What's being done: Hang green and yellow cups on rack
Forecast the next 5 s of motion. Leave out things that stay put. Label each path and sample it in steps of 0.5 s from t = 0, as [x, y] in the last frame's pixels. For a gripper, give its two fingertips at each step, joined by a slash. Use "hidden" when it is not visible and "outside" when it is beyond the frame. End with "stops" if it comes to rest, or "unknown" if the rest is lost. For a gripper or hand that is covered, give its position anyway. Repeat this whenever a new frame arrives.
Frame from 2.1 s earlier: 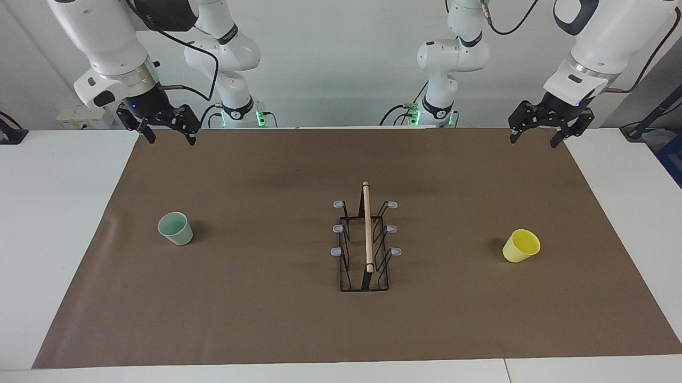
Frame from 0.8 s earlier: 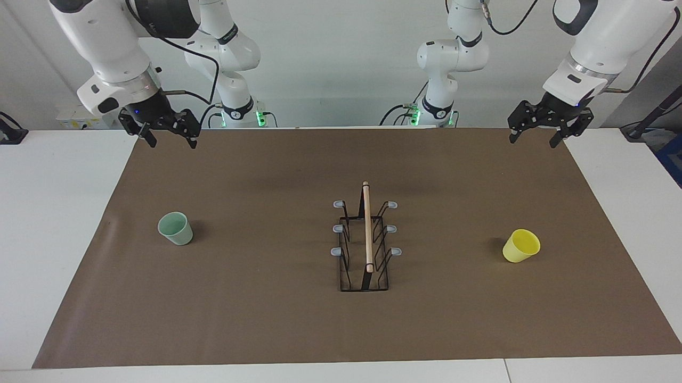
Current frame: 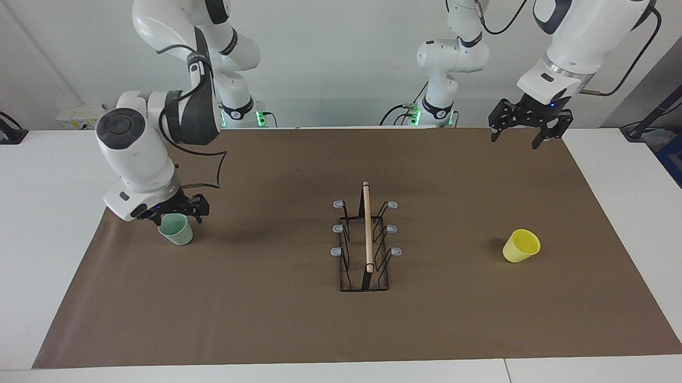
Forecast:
green cup: [176, 228] [176, 228] [176, 228] [176, 228] [176, 228] [176, 228] [176, 228] [175, 227] [177, 227] [188, 229] [191, 232]
robot's left gripper: [489, 138]/[527, 145] [501, 143]/[540, 149] [517, 143]/[556, 148] [519, 138]/[557, 142] [518, 139]/[555, 142] [516, 139]/[554, 142] [525, 141]/[559, 141] [553, 180]/[573, 170] [564, 217]/[563, 193] [584, 240]/[570, 213] [590, 253]/[565, 227]
robot's right gripper: [168, 240]/[205, 231] [184, 244]/[203, 220] [198, 243]/[200, 215] [189, 238]/[190, 212] [186, 235]/[188, 210] [182, 239]/[184, 215] [173, 243]/[176, 219] [172, 243]/[176, 219] [171, 242]/[174, 225] [182, 244]/[188, 228] [184, 245]/[195, 230]

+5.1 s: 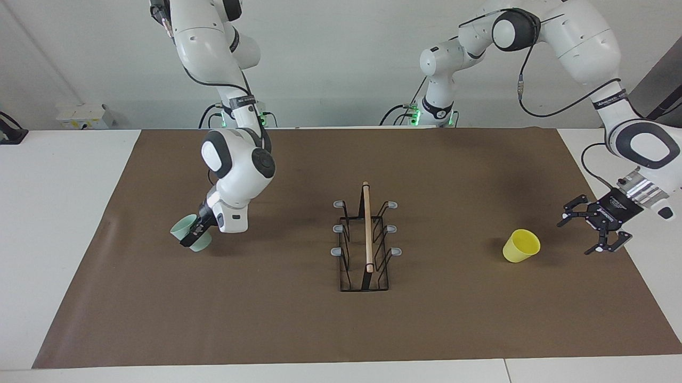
green cup: [191, 233] [200, 230] [226, 214] [255, 194] [277, 191] [306, 183] [315, 182] [328, 186] [336, 189] [340, 196] [340, 201]
robot's left gripper: [586, 252]/[560, 227] [561, 242]/[537, 219] [560, 244]/[534, 223] [566, 248]/[537, 227] [564, 249]/[534, 230] [561, 248]/[531, 230] [543, 251]/[514, 235] [538, 257]/[507, 244] [534, 258]/[503, 246] [530, 260]/[500, 248] [529, 262]/[506, 253]
robot's right gripper: [183, 244]/[196, 229] [190, 235]/[208, 222] [212, 220]/[233, 207] [246, 204]/[269, 190] [285, 203]/[307, 185] [305, 201]/[324, 180] [317, 199]/[334, 178] [329, 201]/[344, 180] [336, 204]/[350, 183] [341, 210]/[354, 190] [341, 212]/[354, 192]

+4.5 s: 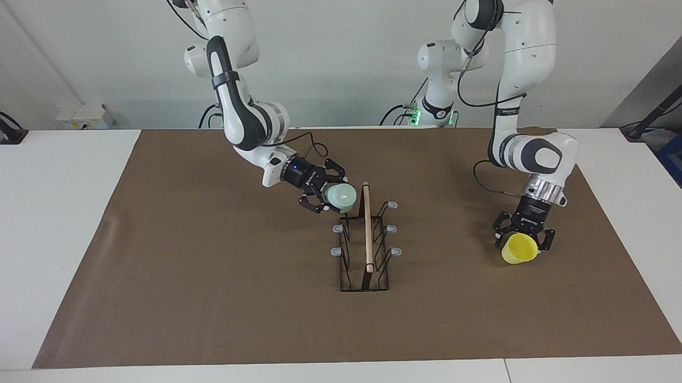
green cup: [340, 197] [340, 201] [341, 207] [342, 213] stops
yellow cup: [519, 248] [522, 249] [530, 248] [545, 243] [557, 238] [562, 236] [561, 233] [561, 230] [554, 226] [530, 222] [505, 217]
robot's left gripper: [531, 260]/[500, 249] [529, 262]/[506, 253] [541, 263]/[515, 254] [566, 254]/[538, 247] [574, 251]/[545, 244] [581, 248]/[552, 239] [581, 247]/[553, 237] [577, 247]/[553, 236] [569, 239]/[551, 227] [543, 231]/[537, 218] [504, 228]/[508, 214]
robot's right gripper: [341, 211]/[354, 190] [341, 213]/[354, 193] [335, 219]/[353, 193] [318, 215]/[340, 191] [267, 228]/[292, 207] [228, 235]/[251, 215] [206, 232]/[229, 211] [182, 226]/[209, 205] [159, 210]/[192, 192] [149, 189]/[190, 178] [146, 150]/[188, 145]

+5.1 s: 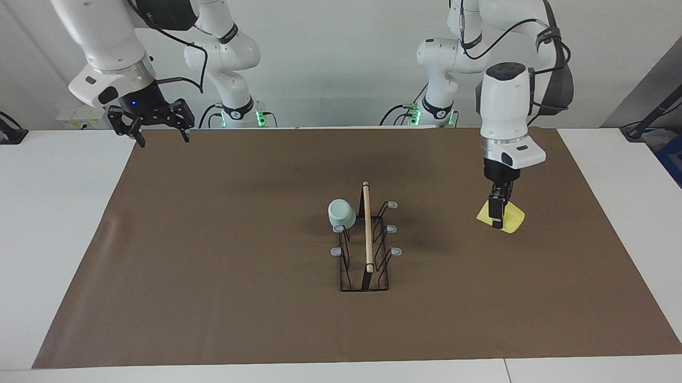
yellow cup: [501, 216] [470, 202] [448, 191] [426, 189] [408, 195] [400, 195] [394, 203] [388, 214] stops
robot's left gripper: [499, 226]/[504, 212] [463, 212]/[473, 198] [434, 198]/[446, 185] [413, 203]/[426, 190] [409, 208]/[421, 195] [397, 207]/[409, 195] [395, 206]/[407, 194] [393, 202]/[408, 186] [400, 195]/[418, 175] [431, 193]/[455, 170] [466, 176]/[494, 156]
robot's right gripper: [144, 143]/[185, 139] [138, 130]/[179, 126] [133, 127]/[173, 124] [136, 126]/[176, 123] [136, 128]/[176, 125] [136, 128]/[176, 125] [137, 131]/[178, 127] [137, 130]/[178, 127] [135, 128]/[177, 125] [136, 142]/[178, 139] [145, 145]/[184, 141]

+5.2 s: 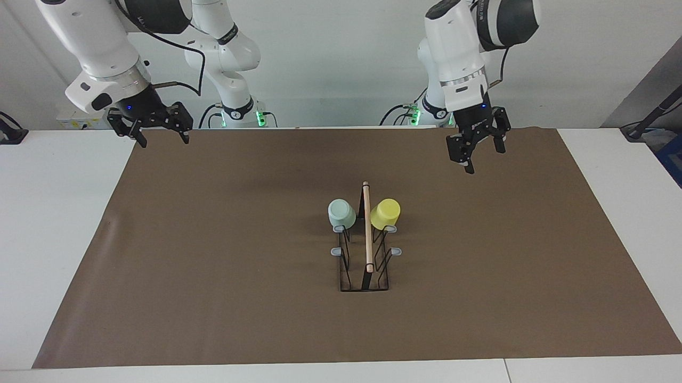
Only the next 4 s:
robot's left gripper: [478, 169]/[507, 152] [504, 159]/[538, 153] [537, 141]/[574, 140] [532, 137]/[571, 138] [523, 134]/[561, 135] [519, 131]/[557, 133] [517, 134]/[555, 136] stops

